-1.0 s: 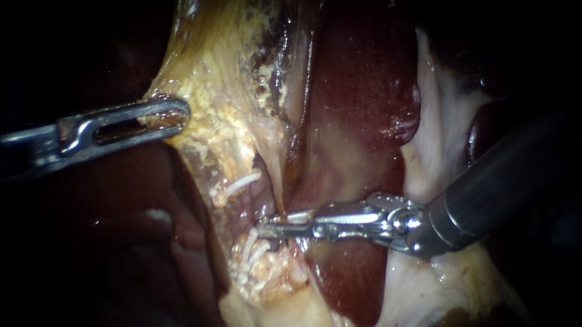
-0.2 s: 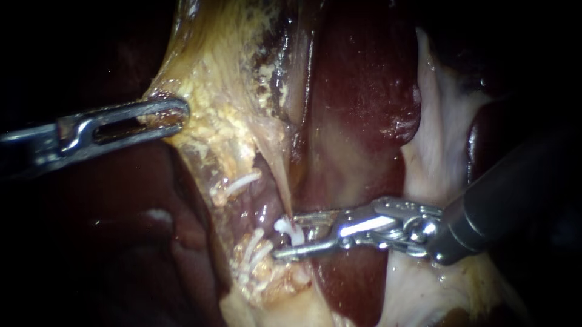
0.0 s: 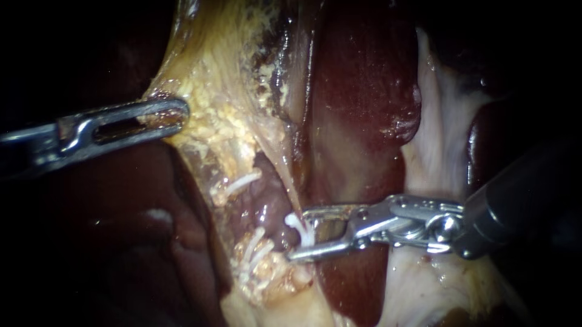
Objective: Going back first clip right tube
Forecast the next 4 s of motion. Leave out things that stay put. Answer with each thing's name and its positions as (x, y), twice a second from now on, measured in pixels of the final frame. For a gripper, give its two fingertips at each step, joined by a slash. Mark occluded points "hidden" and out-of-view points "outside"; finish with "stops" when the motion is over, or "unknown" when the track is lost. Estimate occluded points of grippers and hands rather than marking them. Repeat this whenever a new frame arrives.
white surgical clip: (300, 229) (325, 225) (298, 232) (269, 232) (275, 231) (281, 231) (286, 231) (290, 230) (293, 230)
yellowish gallbladder: (235, 91) (235, 91) (235, 91) (235, 91) (235, 91) (235, 91) (235, 91) (243, 90) (252, 89)
thin pinkish tissue tube: (295, 203) (311, 198) (292, 201) (270, 206) (276, 206) (281, 206) (286, 205) (291, 205) (295, 204)
left gripper: (187, 105)/(184, 126) (187, 105)/(184, 126) (188, 106)/(185, 126) (190, 107)/(185, 127) (190, 107)/(186, 127) (190, 107)/(186, 127) (190, 107)/(186, 127) (207, 108)/(203, 127) (224, 108)/(221, 126)
right gripper: (300, 213)/(289, 257) (324, 205)/(318, 253) (298, 213)/(291, 260) (250, 226)/(238, 266) (276, 205)/(268, 252) (302, 184)/(298, 237) (328, 163)/(328, 223) (332, 159)/(332, 220) (335, 156)/(336, 217)

